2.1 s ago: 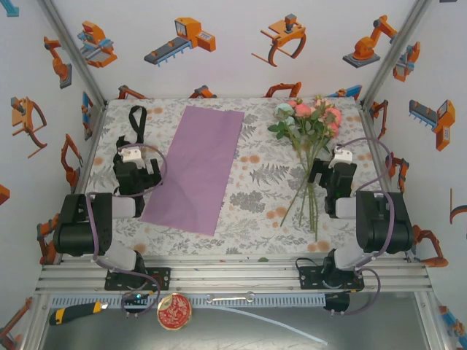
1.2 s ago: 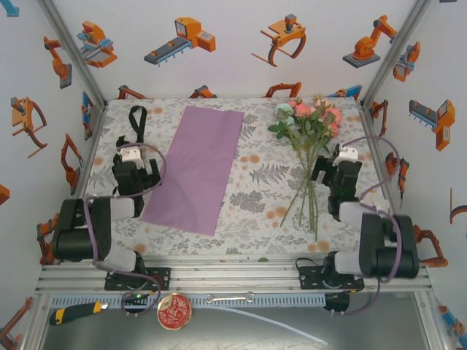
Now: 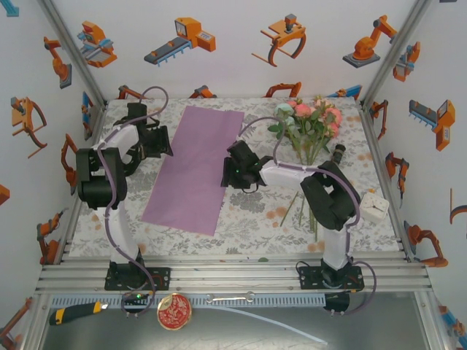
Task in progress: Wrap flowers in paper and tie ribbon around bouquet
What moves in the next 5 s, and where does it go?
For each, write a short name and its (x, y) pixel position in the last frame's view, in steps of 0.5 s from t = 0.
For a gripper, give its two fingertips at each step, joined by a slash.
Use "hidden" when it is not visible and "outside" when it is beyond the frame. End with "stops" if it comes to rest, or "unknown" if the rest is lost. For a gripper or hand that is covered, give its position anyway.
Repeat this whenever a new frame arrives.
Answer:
purple and pink wrapping paper: (194, 170) (194, 170) (196, 171) (200, 175) (193, 172) (194, 173) (193, 173) (192, 172) (191, 168) (190, 165) (190, 161)
robot's left gripper: (160, 146)/(171, 144) (164, 148)/(171, 146) (167, 146)/(171, 145) (168, 144)/(168, 144) (168, 131)/(168, 131) (165, 138)/(165, 138) (162, 141)/(162, 141) (160, 141)/(160, 141) (152, 141)/(153, 139) (131, 171)/(135, 163) (159, 191)/(159, 191)
robot's right gripper: (224, 175)/(236, 176) (221, 171)/(229, 172) (222, 170)/(228, 171) (213, 162)/(219, 162) (197, 176)/(217, 162) (171, 232)/(181, 206) (181, 231)/(184, 205) (187, 227)/(188, 207) (192, 211)/(192, 211) (202, 182)/(202, 182) (212, 174)/(212, 174)

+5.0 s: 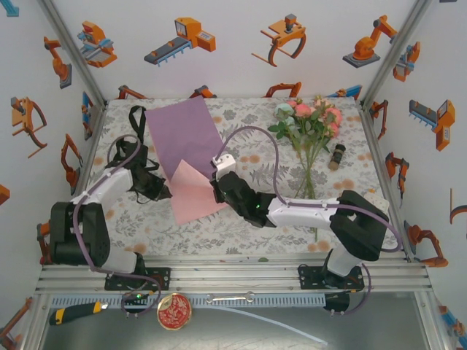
purple and pink wrapping paper: (190, 161) (193, 159) (210, 156) (205, 160) (202, 161) (189, 162) (195, 163) (213, 160) (220, 157) (224, 159) (223, 160)
robot's left gripper: (159, 191)/(159, 191) (166, 199)/(166, 199) (152, 198)/(152, 198) (148, 182)/(148, 182) (189, 191)/(189, 191) (160, 187)/(163, 186) (219, 167)/(227, 165) (242, 173)/(251, 175) (214, 163)/(225, 163) (198, 185)/(207, 183) (181, 186)/(188, 184)
robot's right gripper: (213, 174)/(213, 174) (234, 165)/(234, 165) (282, 184)/(284, 186) (278, 184)/(299, 193) (252, 152)/(277, 154) (252, 151)/(276, 155) (250, 159)/(273, 164) (267, 166)/(286, 173) (277, 158)/(295, 167) (263, 144)/(290, 150) (281, 160)/(287, 161)

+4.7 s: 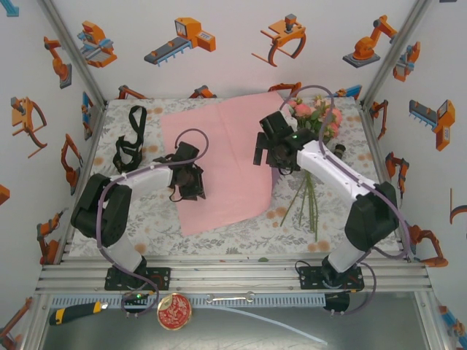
purple and pink wrapping paper: (225, 160) (223, 160) (222, 161) (220, 161) (220, 164) (220, 176) stops
pink flower stem: (316, 159) (316, 159) (316, 159) (316, 159) (316, 159) (316, 159) (316, 159) (316, 159) (316, 159) (320, 152) (255, 110)
robot's left gripper: (194, 187)/(202, 185) (168, 180)/(174, 177) (163, 168)/(170, 165) (170, 187)/(171, 187) (165, 181)/(165, 181) (156, 170)/(158, 169) (161, 181)/(162, 180) (160, 184)/(164, 182) (188, 160)/(199, 157) (182, 168)/(197, 166) (159, 166)/(183, 165)
robot's right gripper: (263, 152)/(290, 157) (278, 186)/(283, 188) (276, 172)/(293, 182) (276, 162)/(276, 162) (277, 175)/(277, 175) (255, 199)/(255, 199) (276, 174)/(276, 174) (276, 163)/(279, 163) (318, 148)/(328, 153) (319, 158)/(320, 158) (270, 97)/(270, 97)

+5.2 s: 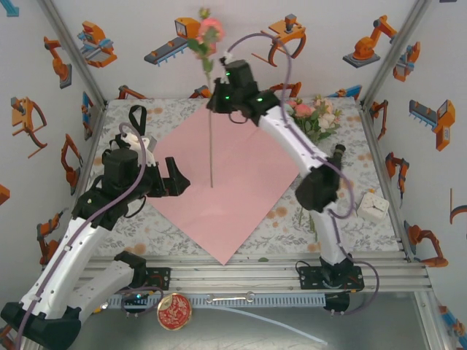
pink flower stem: (209, 87) (191, 134) (195, 140) stops
pale blue flower stem: (301, 162) (301, 162) (301, 162) (301, 162) (301, 162) (301, 162) (304, 157) (311, 149) (263, 132) (221, 121) (205, 130)
robot's left gripper: (158, 169)/(182, 168) (161, 173)/(184, 171) (160, 174)/(184, 171) (186, 165)/(204, 166) (206, 168)/(222, 173) (203, 167)/(220, 171) (201, 167)/(219, 171) (200, 167)/(218, 171) (177, 167)/(200, 167) (158, 173)/(182, 168) (157, 175)/(181, 171)
robot's right gripper: (212, 94)/(212, 94) (192, 132)/(192, 132) (188, 133)/(195, 133) (244, 97)/(255, 98) (311, 158)/(321, 159) (301, 160)/(307, 160) (300, 160)/(302, 160) (315, 147)/(315, 147) (307, 123)/(307, 123) (217, 118)/(217, 118) (206, 131)/(206, 131)

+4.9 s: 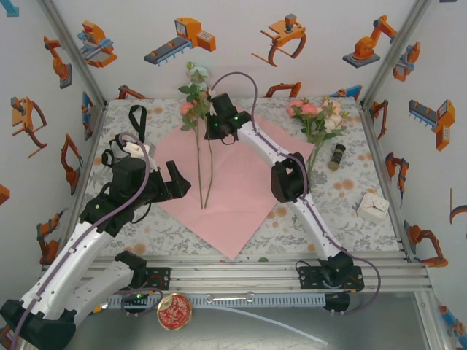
pale blue flower stem: (204, 128) (207, 136) (210, 139) (214, 141) stops
peach flower stem: (314, 155) (314, 155) (314, 155) (314, 155) (313, 153) (314, 152) (315, 152) (316, 152) (317, 152) (317, 152) (319, 144)
robot's left gripper: (157, 175)/(182, 171) (159, 176)/(183, 171) (196, 172)/(213, 175) (212, 175)/(228, 182) (209, 172)/(227, 179) stops
robot's right gripper: (207, 128)/(207, 128) (207, 129)/(215, 129) (295, 110)/(306, 111) (317, 151)/(324, 153) (308, 152)/(313, 154) (315, 153)/(315, 153) (310, 151)/(314, 152) (307, 155)/(311, 156) (310, 155)/(316, 155) (315, 153)/(320, 154) (316, 157)/(317, 157)

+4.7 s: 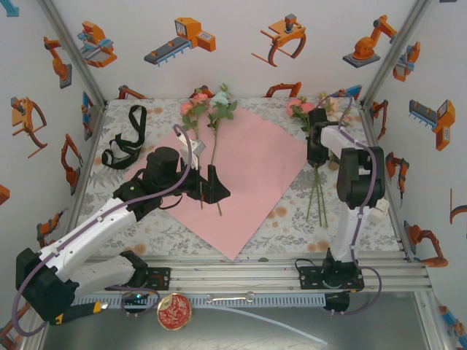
peach flower stem: (317, 152) (320, 140) (323, 128) (314, 153) (314, 153) (328, 142) (258, 114) (226, 135) (227, 139) stops
robot's left gripper: (208, 172)/(227, 178) (208, 172)/(227, 179) (208, 172)/(226, 178) (207, 172)/(226, 178) (207, 172)/(226, 178) (201, 169)/(221, 175) (175, 166)/(199, 169) (167, 170)/(192, 171) (189, 169)/(209, 175) (215, 177)/(231, 185) (211, 174)/(229, 182)
robot's right gripper: (314, 157)/(318, 157) (317, 155)/(317, 155) (322, 131)/(322, 131) (308, 151)/(313, 153) (309, 150)/(316, 153) (327, 138)/(327, 138) (255, 115)/(255, 115) (220, 135)/(223, 136) (254, 117)/(265, 119) (324, 141)/(333, 144) (315, 143)/(322, 144)

